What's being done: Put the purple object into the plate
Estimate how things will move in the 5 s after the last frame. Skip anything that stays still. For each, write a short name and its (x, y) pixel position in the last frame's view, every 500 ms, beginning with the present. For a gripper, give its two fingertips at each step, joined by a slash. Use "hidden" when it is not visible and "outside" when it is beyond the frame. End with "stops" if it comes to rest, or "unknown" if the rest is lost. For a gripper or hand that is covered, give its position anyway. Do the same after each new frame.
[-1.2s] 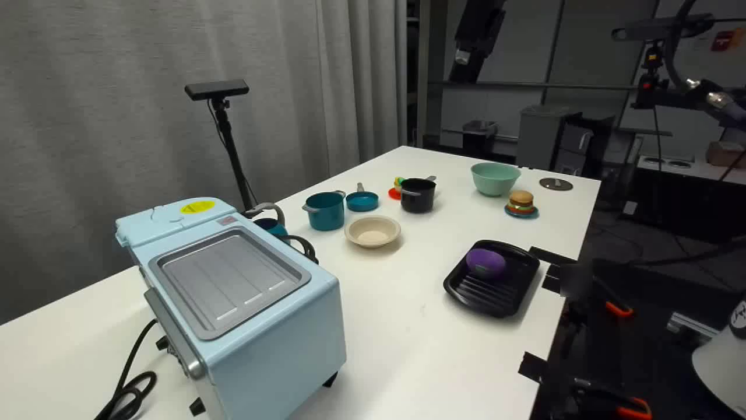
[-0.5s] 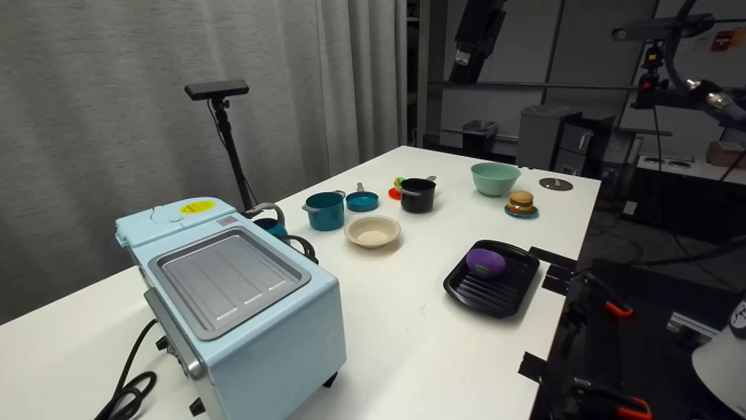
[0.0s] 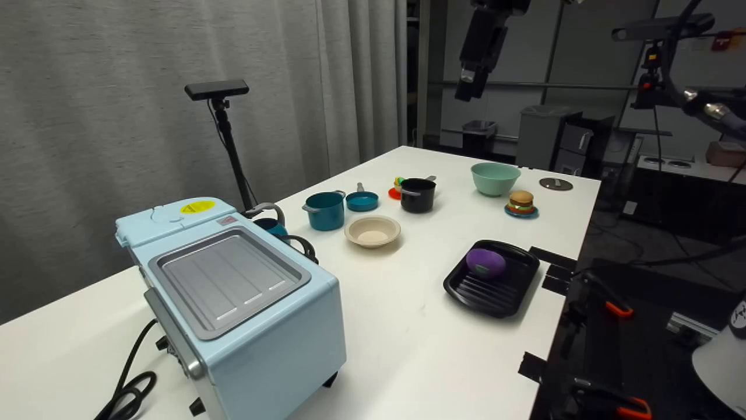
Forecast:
purple plush toy: (485, 262) (485, 262) (485, 262) (485, 262) (485, 262) (485, 262) (485, 262) (482, 259) (448, 223) (417, 218) (388, 218)
gripper: (474, 96)/(463, 100) (505, 153)/(499, 165) (512, 191)/(507, 209) (513, 209)/(509, 230) (511, 214)/(507, 235) (502, 237)/(498, 259) (491, 253)/(489, 275) (479, 258)/(478, 269) (453, 230)/(452, 236) (406, 194)/(402, 199) (386, 217)/(382, 221)

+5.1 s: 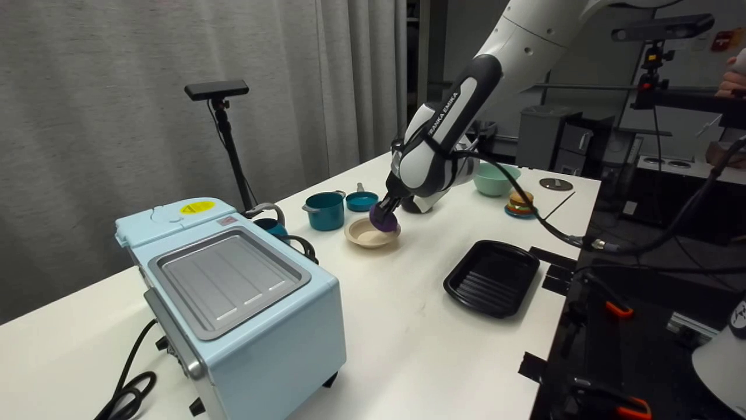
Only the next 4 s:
purple plush toy: (384, 218) (375, 223) (367, 226) stops
gripper: (384, 218)/(379, 222) (377, 214)/(369, 220) (378, 209)/(360, 220) (372, 187)/(352, 197) (376, 172)/(355, 180) stops

